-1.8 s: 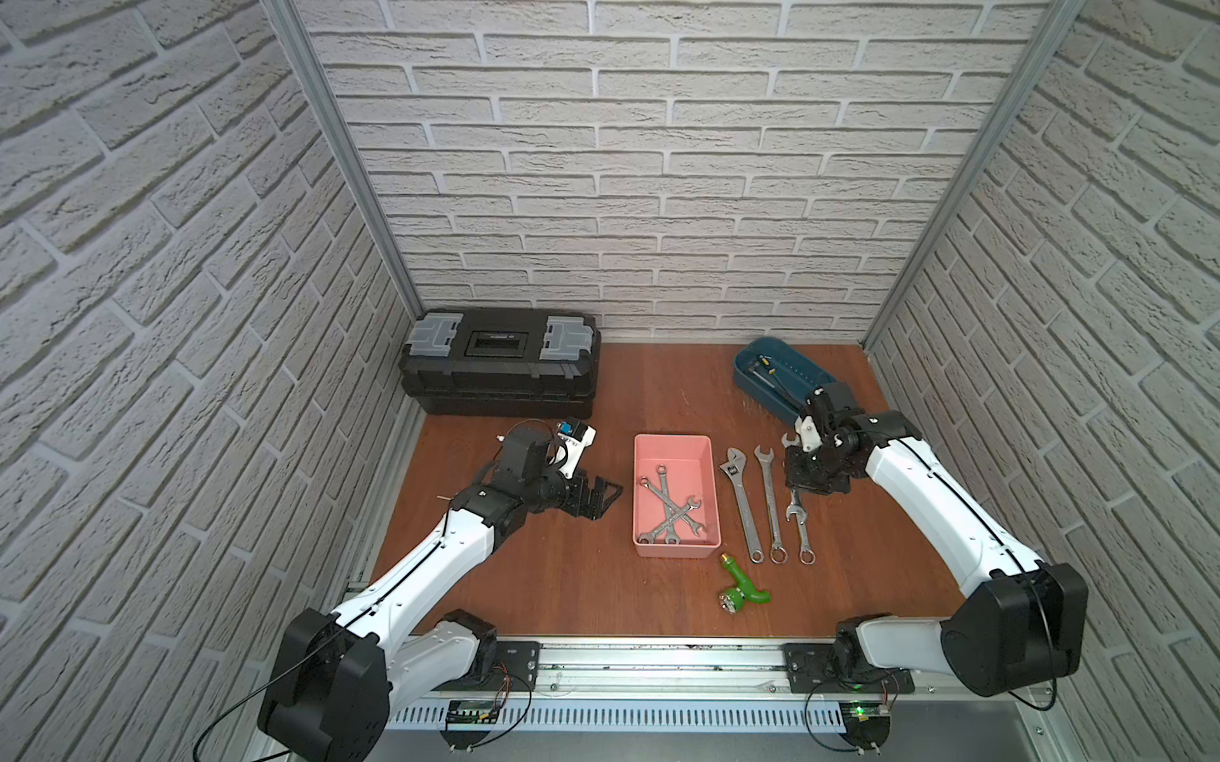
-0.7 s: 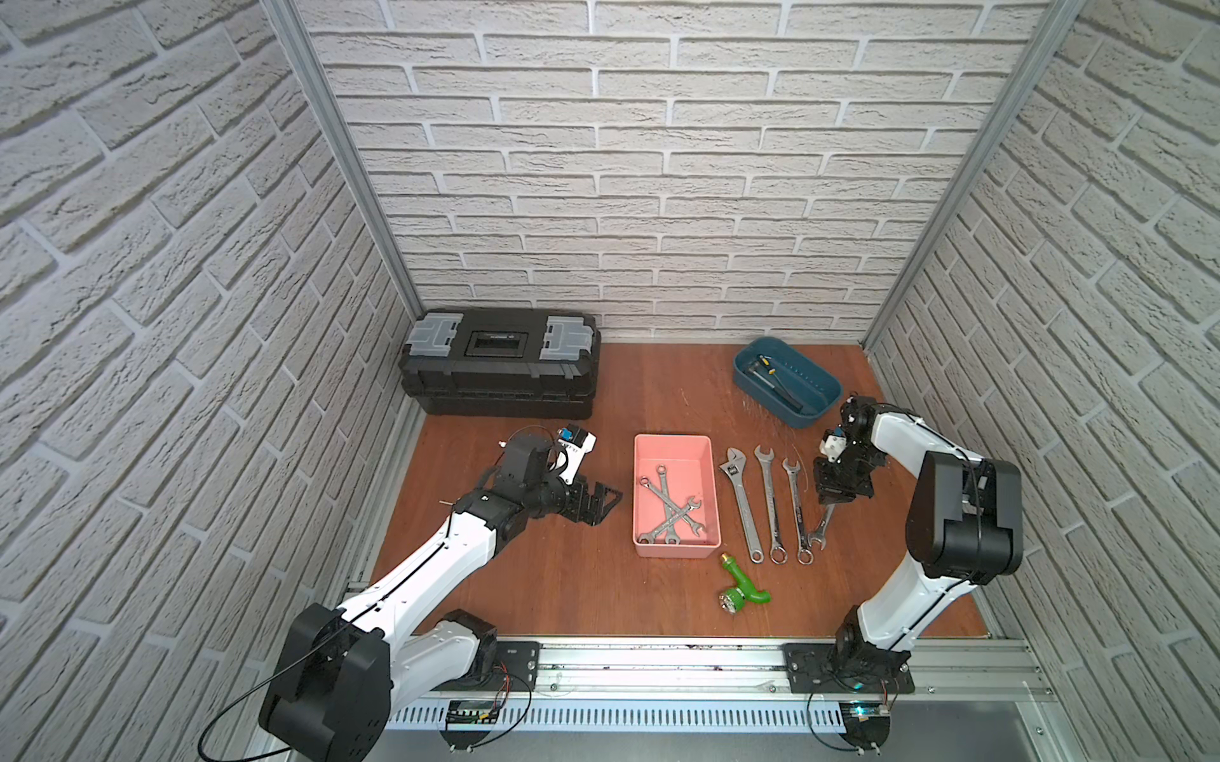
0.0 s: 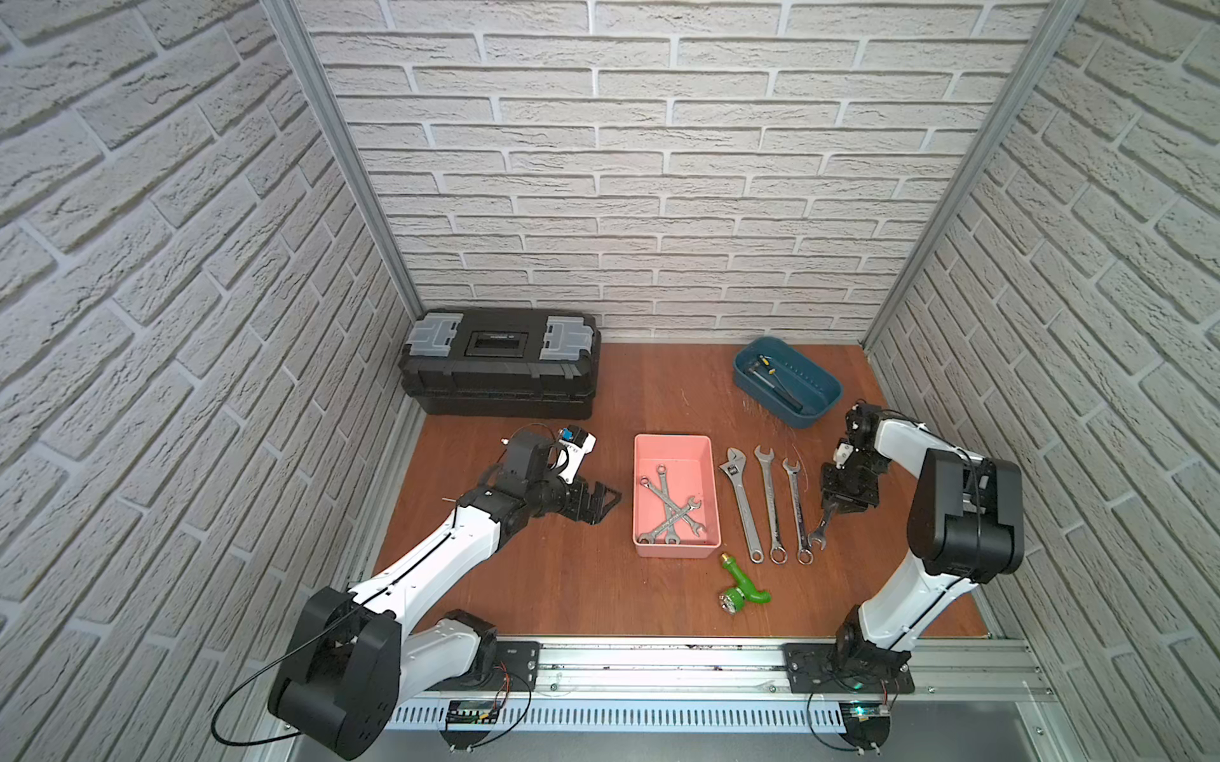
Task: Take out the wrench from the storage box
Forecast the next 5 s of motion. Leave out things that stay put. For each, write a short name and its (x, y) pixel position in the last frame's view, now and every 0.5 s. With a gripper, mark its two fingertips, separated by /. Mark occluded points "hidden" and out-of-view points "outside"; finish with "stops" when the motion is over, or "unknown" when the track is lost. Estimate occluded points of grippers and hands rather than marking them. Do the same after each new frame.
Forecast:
robot's left gripper: (585, 483)/(619, 497) (585, 482)/(619, 496) (584, 482)/(619, 496) (592, 459)/(628, 474) (620, 456)/(662, 466) (632, 472)/(674, 474) (653, 487)/(682, 481) (656, 493)/(680, 485) (664, 502)/(688, 508) (675, 508)/(693, 518) (682, 509)/(696, 519)
robot's right gripper: (822, 506)/(838, 512) (824, 506)/(833, 507) (813, 499)/(827, 500) (811, 465)/(831, 467) (748, 483)/(782, 489) (734, 498)/(776, 507) (738, 488)/(781, 494) (746, 479)/(789, 485) (762, 476)/(805, 485) (765, 484)/(808, 493) (766, 490)/(808, 500)

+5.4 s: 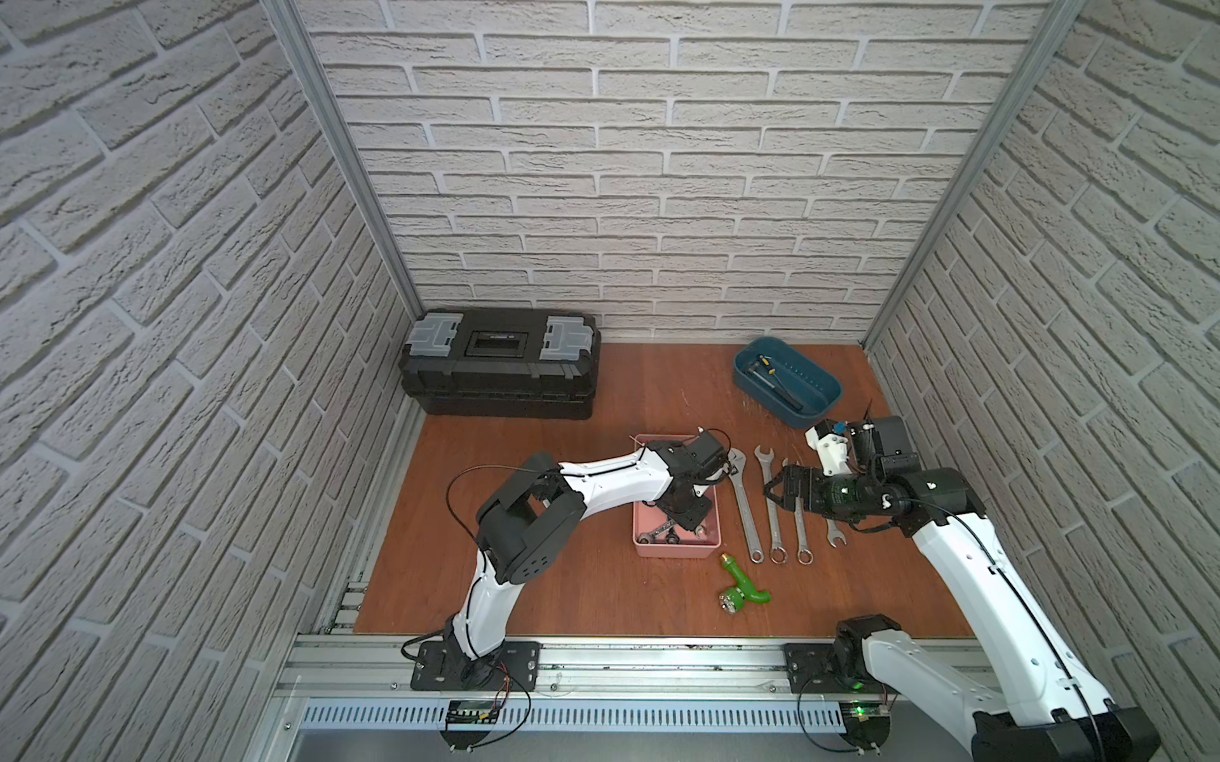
short silver wrench: (669, 520) (670, 522) (673, 522) (669, 520) (665, 493) (610, 493) (593, 502) (595, 512) stops
robot's left gripper: (684, 513)/(695, 522) (679, 515)/(692, 526) (684, 513)/(689, 517) (677, 512)/(682, 515) (676, 481)/(681, 485) (613, 461)/(619, 462) (587, 489)/(593, 488) (592, 498)/(602, 497) (598, 470)/(619, 469) (653, 481)/(673, 484) (672, 489)/(689, 491)

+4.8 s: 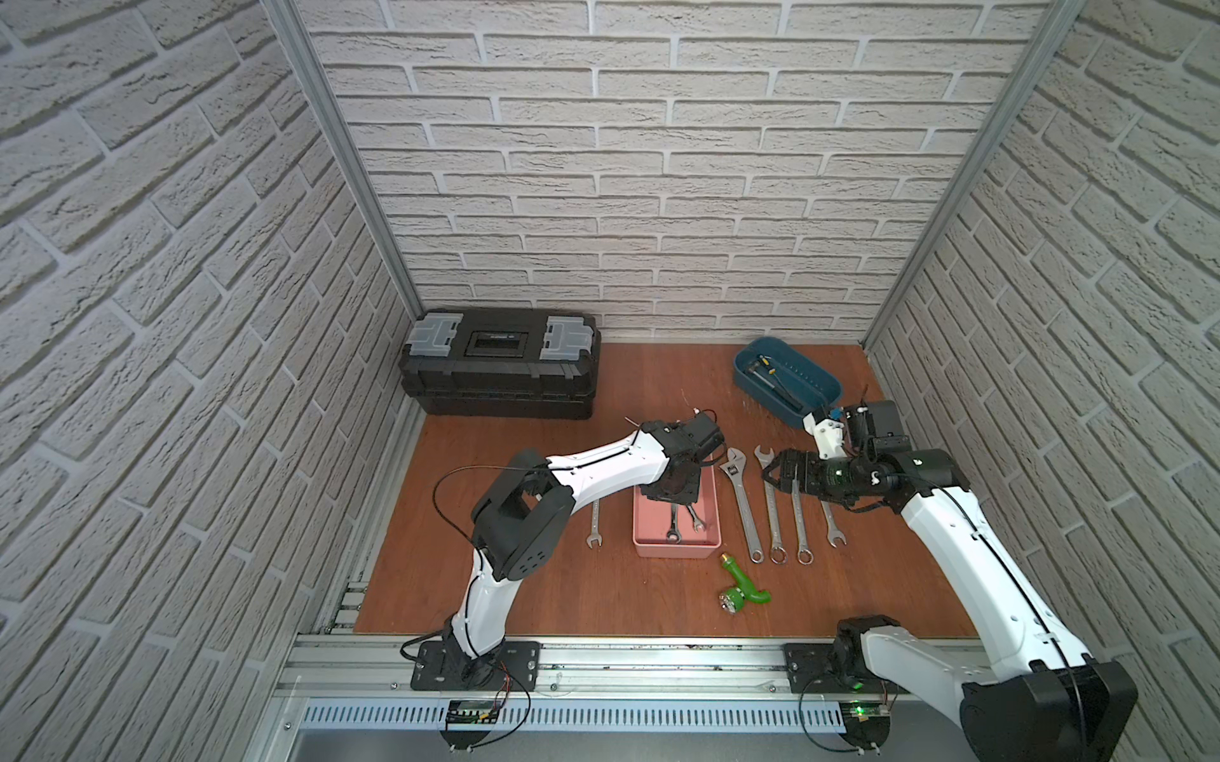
silver combination wrench: (682, 497) (675, 498) (668, 499) (663, 499) stops
robot's left gripper: (664, 493)/(682, 495) (674, 492)/(689, 493) (669, 491)/(679, 492) (659, 493)/(665, 493) (662, 491)/(662, 491) (656, 493)/(670, 494) (658, 498)/(666, 498) (656, 498)/(667, 498) (653, 495)/(665, 496) (645, 483)/(659, 483) (646, 471)/(660, 472)

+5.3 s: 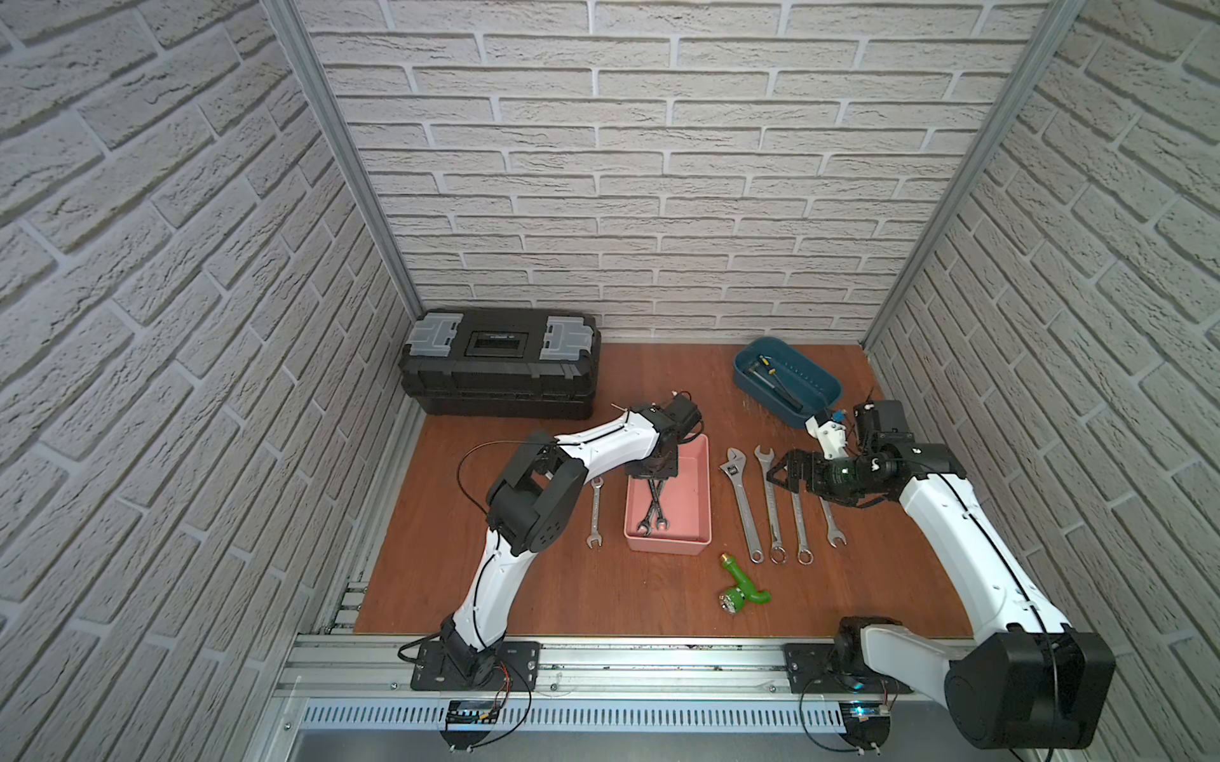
robot's left gripper: (644, 472)/(656, 472) (653, 475)/(657, 475) (660, 483)/(664, 483) (658, 481)/(666, 481) (662, 504)/(675, 506) (662, 507)/(676, 508) (659, 508)/(673, 509) (660, 511)/(674, 513) (664, 507)/(674, 509) (666, 505)/(672, 506) (663, 482)/(669, 482)

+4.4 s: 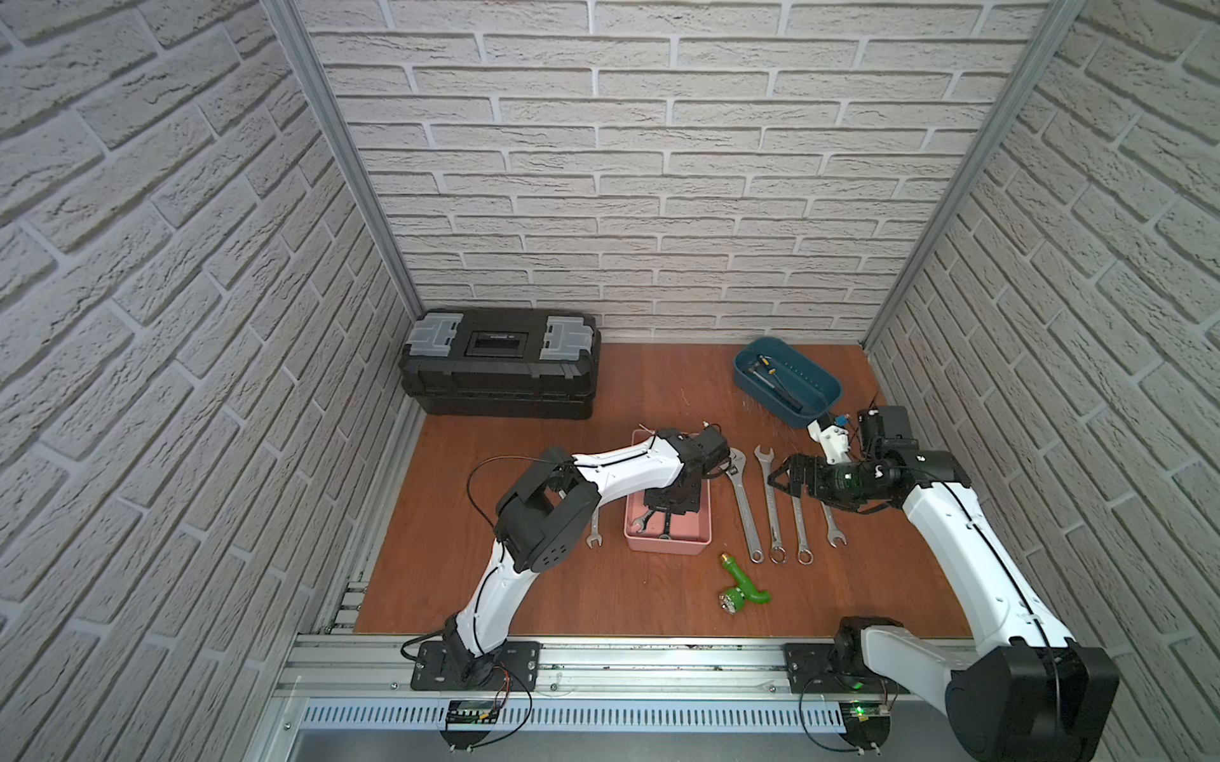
silver combination wrench: (667, 503) (662, 488) (613, 481) (563, 494) (572, 505) stops
robot's left gripper: (666, 506)/(672, 506) (663, 486)/(670, 486) (615, 461)/(622, 461) (561, 492)/(567, 492) (570, 502)/(576, 502) (573, 486)/(589, 487) (643, 469)/(663, 475) (653, 491)/(669, 500) stops

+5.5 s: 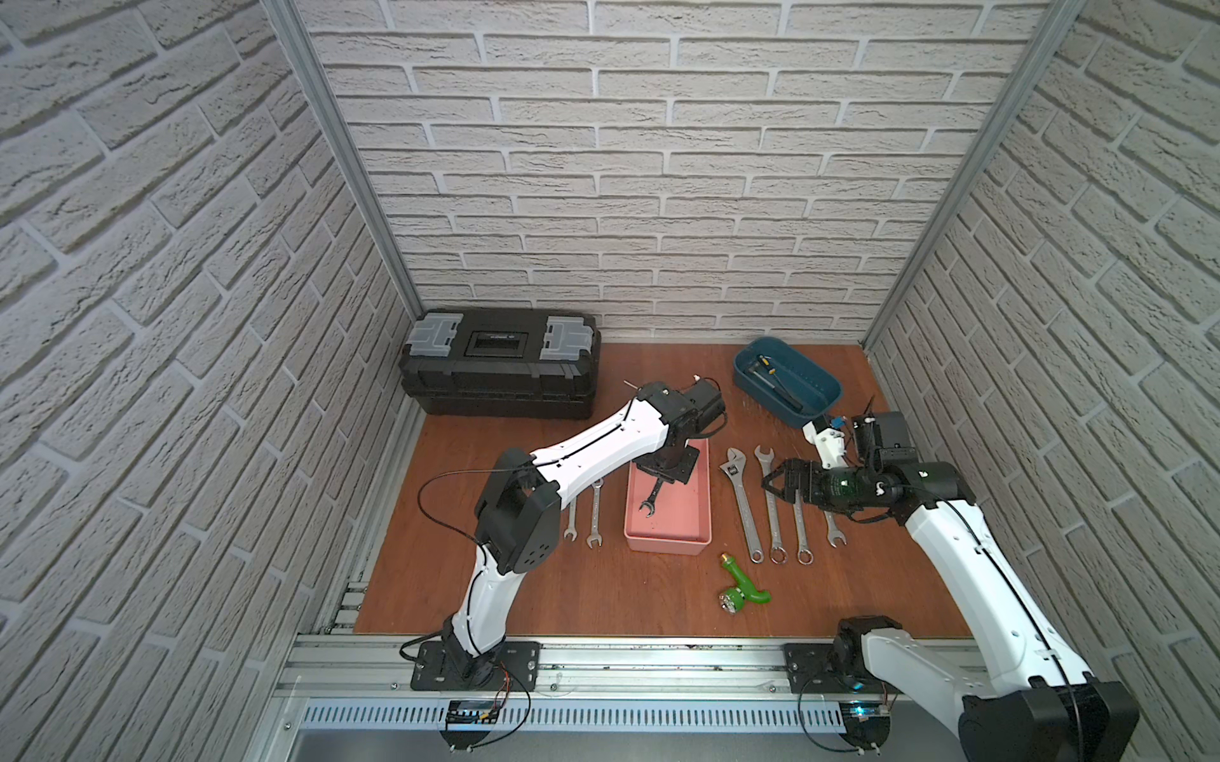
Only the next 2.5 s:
silver combination wrench: (663, 478) (586, 490) (557, 498) stops
robot's left gripper: (661, 472)/(666, 474) (584, 480)/(590, 481) (551, 496)/(557, 497) (546, 497)/(559, 498) (509, 458)/(548, 457) (473, 448)/(520, 446)
robot's right gripper: (763, 483)/(801, 493) (761, 481)/(798, 492) (760, 484)/(797, 494) (759, 485)/(796, 495) (786, 462)/(827, 473) (801, 459)/(847, 467)

